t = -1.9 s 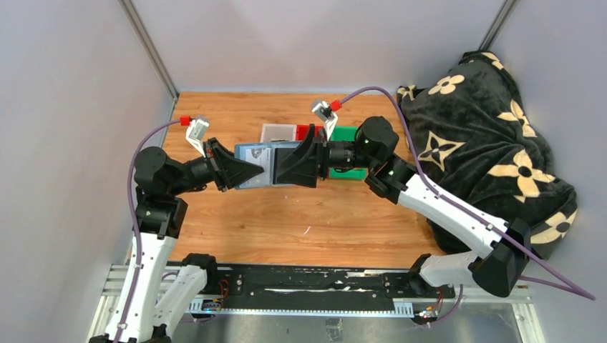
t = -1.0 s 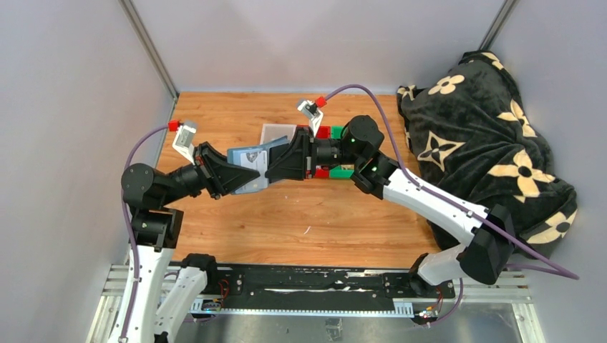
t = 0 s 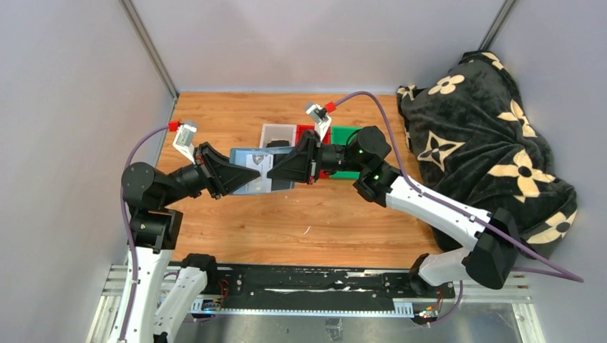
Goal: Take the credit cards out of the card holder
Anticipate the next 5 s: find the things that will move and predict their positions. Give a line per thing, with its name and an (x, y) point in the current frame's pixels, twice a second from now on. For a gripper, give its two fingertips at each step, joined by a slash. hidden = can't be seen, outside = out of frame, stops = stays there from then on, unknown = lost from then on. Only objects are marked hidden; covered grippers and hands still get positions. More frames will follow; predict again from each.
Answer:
white credit card: (259, 172) (263, 174) (266, 172) (265, 168) (263, 167) (270, 167) (300, 156) (311, 150) (312, 150) stops
robot's left gripper: (258, 168)/(259, 169) (258, 165)/(258, 166) (257, 163)/(257, 164) (255, 159)/(255, 161) (254, 158)/(255, 160) (254, 158)/(254, 159) (253, 157)/(253, 159) (253, 156)/(254, 157) (253, 159)/(254, 161) stops
robot's right gripper: (267, 174)/(267, 174) (270, 175)/(270, 175) (271, 172)/(271, 172) (274, 173)/(273, 171) (272, 168)/(270, 166) (276, 167)/(276, 167) (306, 154)/(306, 154) (322, 144)/(322, 144) (313, 140)/(313, 140) (312, 146)/(312, 146) (313, 146)/(317, 146)

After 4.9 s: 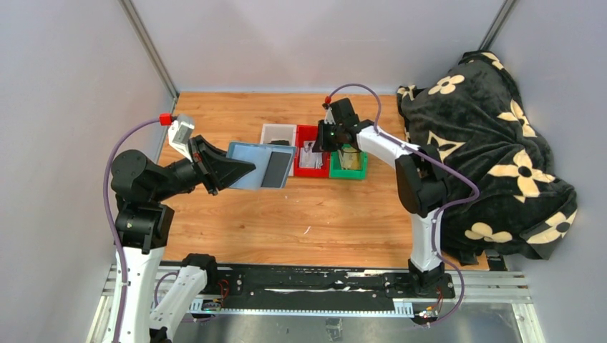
blue card holder: (260, 166) (263, 172) (264, 185) (265, 194) (265, 198) (265, 193) (265, 186) (265, 184) (265, 191) (266, 195) (269, 184)
black credit card: (276, 170) (278, 177) (279, 192) (279, 202) (277, 207) (278, 204) (276, 200) (274, 201) (272, 208) (271, 210) (270, 199)
robot's left gripper: (254, 160)/(255, 162) (255, 167)/(256, 169) (258, 180)/(258, 182) (258, 189)/(259, 192) (258, 194)/(258, 197) (257, 185)/(259, 205) (255, 186)/(258, 197) (254, 180)/(255, 181) (258, 192)/(258, 193) (259, 198)/(259, 198) (255, 183)/(262, 207)
robot's right gripper: (313, 150)/(315, 150) (303, 125)/(316, 119) (292, 178)/(287, 151) (271, 199)/(262, 176) (255, 191)/(255, 190) (257, 181)/(257, 181) (269, 168)/(269, 168) (268, 170)/(268, 166) (269, 185)/(266, 168) (262, 199)/(261, 194) (272, 173)/(272, 172)

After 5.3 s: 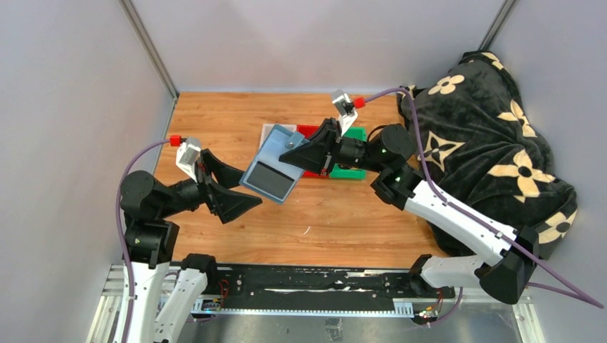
blue card holder: (275, 164) (266, 153) (262, 150) (260, 164) (262, 190) (262, 191) (265, 197) (268, 205) (271, 208) (272, 206) (267, 189)
black credit card: (269, 180) (257, 167) (248, 162) (246, 169) (247, 190) (245, 193) (248, 198) (253, 205) (257, 208) (258, 207) (255, 192)
robot's left gripper: (254, 175)/(262, 196) (253, 164)/(256, 179) (252, 159)/(253, 160) (249, 168)/(250, 169) (249, 190)/(250, 192) (247, 192)/(248, 194) (246, 187)/(253, 205) (254, 198)/(258, 213) (260, 208)/(260, 213) (260, 208)/(260, 211) (257, 192)/(259, 194)
robot's right gripper: (280, 155)/(280, 155) (273, 144)/(273, 144) (268, 149)/(270, 142) (270, 161)/(277, 140) (265, 178)/(271, 157) (265, 194)/(266, 176) (267, 192)/(267, 192) (274, 200)/(274, 200) (279, 204)/(279, 203) (282, 203)/(278, 190) (278, 177)/(279, 163)

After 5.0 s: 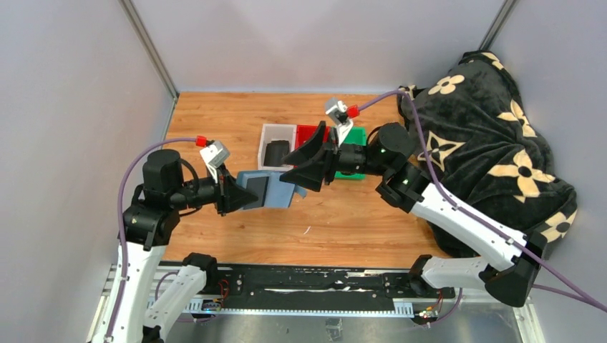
black credit card: (255, 192) (257, 183) (258, 183) (259, 184) (260, 185) (260, 186) (265, 187) (270, 188) (271, 187) (288, 171) (319, 142)
robot's left gripper: (257, 193)/(259, 195) (259, 184)/(260, 186) (261, 185)/(262, 187) (261, 186)/(263, 188) (262, 187)/(263, 189) (263, 186)/(264, 191) (265, 186)/(266, 190) (266, 186)/(266, 188) (265, 184)/(265, 186) stops
robot's right gripper: (280, 176)/(281, 160) (267, 191)/(269, 181) (266, 191)/(268, 183) (267, 192)/(269, 184) (267, 190)/(268, 186) (269, 188)/(269, 188) (274, 189)/(274, 189) (280, 193)/(280, 193) (278, 191)/(276, 187) (287, 184)/(287, 184) (328, 144)/(328, 144)

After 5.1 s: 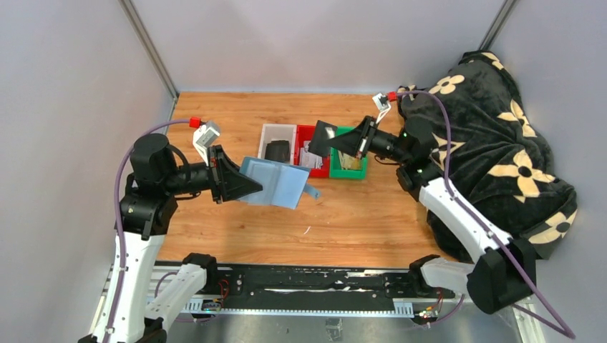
blue card holder: (273, 183) (273, 183) (272, 184) (273, 185) (273, 187) (272, 191) (270, 195) (270, 197) (270, 199) (273, 200) (278, 201)
black credit card: (322, 138) (300, 142) (278, 146) (277, 149) stops
robot's left gripper: (262, 183)/(262, 185) (261, 184)/(262, 186) (261, 183)/(261, 186) (261, 185)/(261, 187) (261, 186)/(262, 188) (261, 193)/(262, 195) stops
robot's right gripper: (327, 142)/(327, 142) (288, 138)/(288, 138) (277, 142)/(277, 142) (272, 148)/(276, 148) (267, 118)/(282, 116) (285, 146)/(294, 137) (284, 194)/(285, 179) (284, 205)/(285, 192) (271, 196)/(271, 195) (276, 195)/(276, 195) (282, 196)/(282, 196)

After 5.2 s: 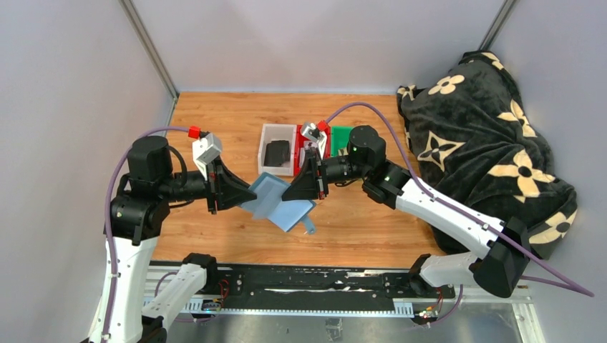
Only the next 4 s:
robot's right gripper: (282, 197)/(282, 197) (280, 202)/(280, 202) (278, 206)/(277, 199) (277, 185)/(280, 168) (267, 188)/(273, 178) (272, 200)/(273, 199) (279, 201)/(279, 200) (280, 202)/(283, 184) (277, 199)/(278, 195)

